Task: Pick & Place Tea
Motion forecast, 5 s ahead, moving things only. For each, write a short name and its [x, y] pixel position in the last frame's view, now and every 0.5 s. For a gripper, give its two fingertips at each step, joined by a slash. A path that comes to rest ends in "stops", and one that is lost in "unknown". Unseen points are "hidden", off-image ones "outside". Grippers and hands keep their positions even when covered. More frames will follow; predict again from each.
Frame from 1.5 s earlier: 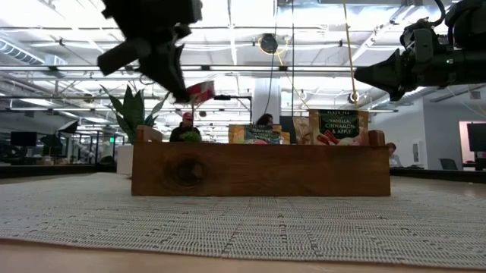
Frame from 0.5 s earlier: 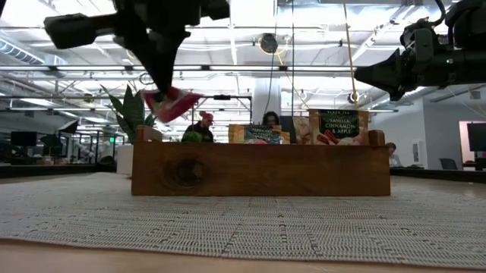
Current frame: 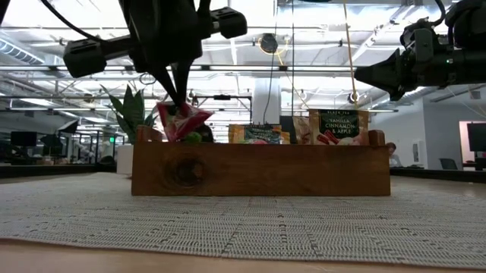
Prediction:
pink strawberry tea packet: [182, 121] [185, 124] [187, 127] [192, 136] hidden hidden hidden hidden hidden hidden hidden
robot's left gripper: [179, 101]/[178, 102] [176, 114]/[175, 115] [188, 113]/[173, 118] [193, 110]/[168, 121] [200, 89]/[173, 107] [182, 84]/[185, 85] [197, 127]/[193, 117] [197, 150]/[192, 140] [194, 149]/[187, 136] [196, 150]/[189, 139] [208, 132]/[202, 116]

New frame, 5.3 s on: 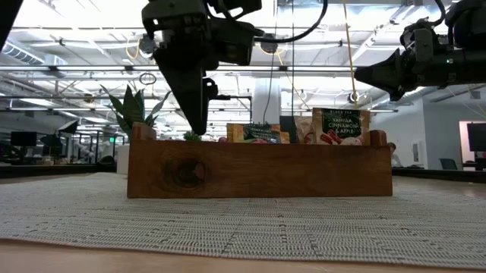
pink strawberry tea packet: hidden hidden hidden [185, 153] [185, 145] [185, 140] [185, 134] [185, 129] [184, 132] [181, 138] [178, 145]
wooden tea box: [260, 167] [260, 167] [260, 167] [260, 167] [259, 167] [253, 167] stops
robot's left gripper: [204, 135]/[198, 123] [201, 140]/[197, 128] [193, 145]/[188, 131] [188, 140]/[181, 119] [195, 133]/[192, 123] [184, 143]/[184, 143] [197, 115]/[197, 115] [196, 116]/[196, 116] [195, 117]/[195, 117] [188, 130]/[188, 130] [189, 134]/[189, 134]

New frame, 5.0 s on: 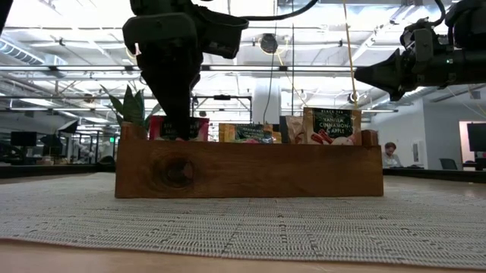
pink strawberry tea packet: [178, 145] [181, 155] [184, 158] [184, 158] [184, 159] [181, 157] [174, 151] [177, 151] [179, 154] [181, 158] [181, 158]
robot's left gripper: [189, 134]/[189, 134] [194, 130]/[194, 132] [190, 121]/[190, 123] [189, 133]/[189, 133] [182, 156]/[182, 156] [181, 177]/[181, 177] [172, 176]/[172, 176] [173, 169]/[172, 169] [169, 145]/[169, 145] [149, 97]/[150, 98] [180, 136]/[190, 132]

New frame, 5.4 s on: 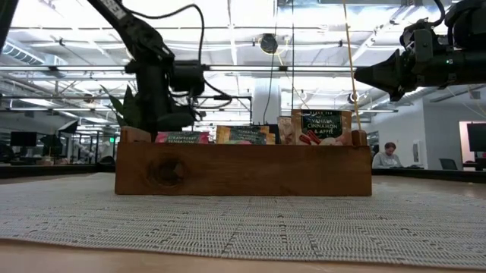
wooden tea box: [243, 166] [243, 166] [243, 166] [243, 166] [243, 166] [241, 166] [231, 166] [225, 166] stops
woven table mat: [243, 215] [244, 215] [244, 215] [245, 215] [245, 215] [243, 215] [237, 210] [234, 208] stops
robot's left gripper: [157, 170]/[168, 169] [161, 175]/[170, 169] [144, 166]/[149, 155] [135, 167]/[139, 164] [136, 168]/[137, 168] [125, 185]/[125, 185] [122, 182]/[122, 182] [132, 175]/[132, 175] [136, 171]/[137, 178] [137, 183]/[139, 187] [140, 183]/[140, 183]

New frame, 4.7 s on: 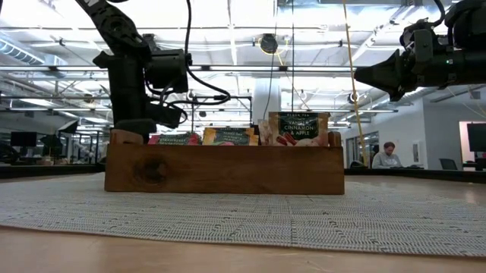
red strawberry tea packet: hidden hidden hidden hidden hidden [162, 128] [193, 74] [186, 82] [166, 108] [175, 127] [174, 136]
robot's left gripper: [138, 184]/[139, 186] [145, 172]/[146, 172] [147, 168]/[151, 170] [139, 179]/[144, 185] [144, 181]/[144, 181] [164, 127]/[164, 127] [199, 78]/[198, 79] [175, 89]/[174, 89] [159, 115]/[158, 116] [180, 124]/[180, 124] [158, 144]/[157, 144]

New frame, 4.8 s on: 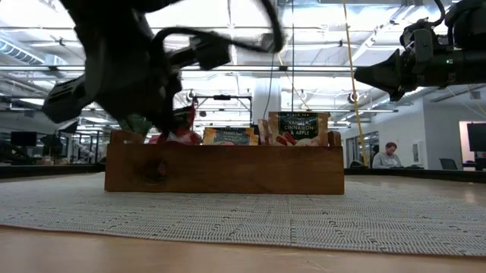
red strawberry tea packet: [176, 132] [171, 143] [169, 153] [169, 157] [169, 157] [169, 155] [167, 153] stops
robot's left gripper: [173, 131]/[173, 131] [166, 138]/[158, 141] [172, 123]/[161, 130] [167, 91]/[167, 91] [164, 151]/[164, 151] [154, 176]/[154, 176] [162, 169]/[162, 169] [170, 142]/[170, 142] [214, 102]/[214, 103] [244, 117]/[258, 112] [220, 151]/[232, 150]

